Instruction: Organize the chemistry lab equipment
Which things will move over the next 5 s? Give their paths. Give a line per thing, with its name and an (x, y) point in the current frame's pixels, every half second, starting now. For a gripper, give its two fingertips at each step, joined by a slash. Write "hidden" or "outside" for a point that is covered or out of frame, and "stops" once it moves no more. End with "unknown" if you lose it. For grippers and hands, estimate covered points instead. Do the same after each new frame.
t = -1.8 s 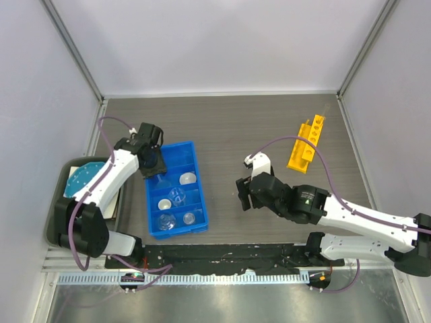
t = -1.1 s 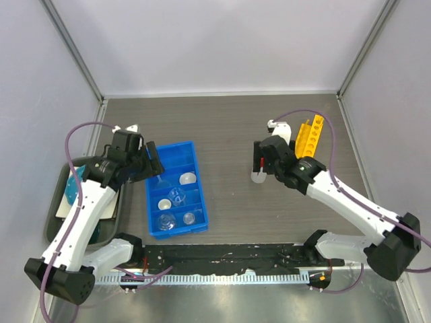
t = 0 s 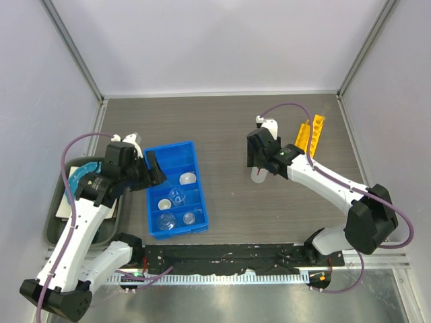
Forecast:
wash bottle with red cap: (259, 170) (259, 170) (259, 170) (228, 145) (191, 143) (168, 151) (162, 158) (162, 156) (162, 159) (163, 161) (166, 161)
robot's left gripper: (149, 182)/(166, 177) (149, 182)/(166, 178) (149, 183)/(166, 178) (149, 184)/(165, 180) (150, 184)/(166, 181) (149, 186)/(165, 182) (146, 187)/(161, 184) (144, 189)/(160, 187) stops
robot's right gripper: (253, 160)/(269, 159) (255, 161)/(269, 161) (257, 162)/(266, 162) (230, 138)/(239, 138) (197, 137)/(204, 138) (175, 143)/(181, 145) (169, 151)/(175, 152) (169, 150)/(176, 152) (169, 153)/(176, 155) (164, 153)/(178, 157) (171, 151)/(189, 152)

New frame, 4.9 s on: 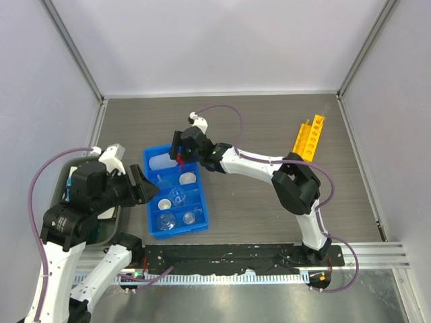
wash bottle with red cap: (166, 161) (167, 161) (168, 161) (168, 161) (170, 161) (175, 158) (185, 146) (213, 133) (217, 131) stops
blue compartment tray: (176, 190) (176, 190) (176, 190) (176, 190) (177, 189) (182, 186) (200, 170) (228, 156) (232, 155) stops
white evaporating dish: (188, 178) (188, 178) (188, 178) (188, 178) (190, 178) (194, 174) (206, 157) (233, 143) (238, 143) stops
small white crucible: (164, 204) (164, 204) (164, 204) (164, 204) (165, 204) (171, 200) (191, 184) (219, 169) (223, 168) stops
clear glass beaker: (177, 196) (177, 196) (177, 196) (177, 196) (178, 196) (184, 192) (204, 174) (232, 159) (237, 158) stops
round glass flask: (166, 221) (166, 221) (166, 221) (166, 221) (167, 221) (173, 216) (197, 199) (225, 183) (229, 181) stops
small glass jar: (189, 218) (189, 218) (189, 218) (189, 218) (190, 218) (196, 213) (223, 188) (252, 173) (257, 172) stops
clear funnel: (162, 182) (162, 182) (162, 182) (162, 182) (164, 182) (170, 177) (189, 162) (215, 149) (219, 147) stops
robot's left gripper: (144, 190)/(159, 188) (146, 190)/(162, 187) (140, 191)/(156, 186) (134, 196)/(150, 188) (143, 197)/(156, 189) (153, 192)/(156, 191) (170, 180)/(172, 179) (205, 162)/(207, 161) (204, 171)/(216, 167) (186, 170)/(209, 163) (162, 173)/(185, 166)
robot's right gripper: (170, 153)/(187, 154) (188, 142)/(207, 140) (227, 172)/(246, 166) (234, 193)/(252, 185) (238, 195)/(255, 187) (240, 196)/(257, 188) (240, 197)/(258, 188) (250, 197)/(268, 190) (250, 199)/(268, 192) (245, 191)/(267, 185) (261, 176)/(287, 174)

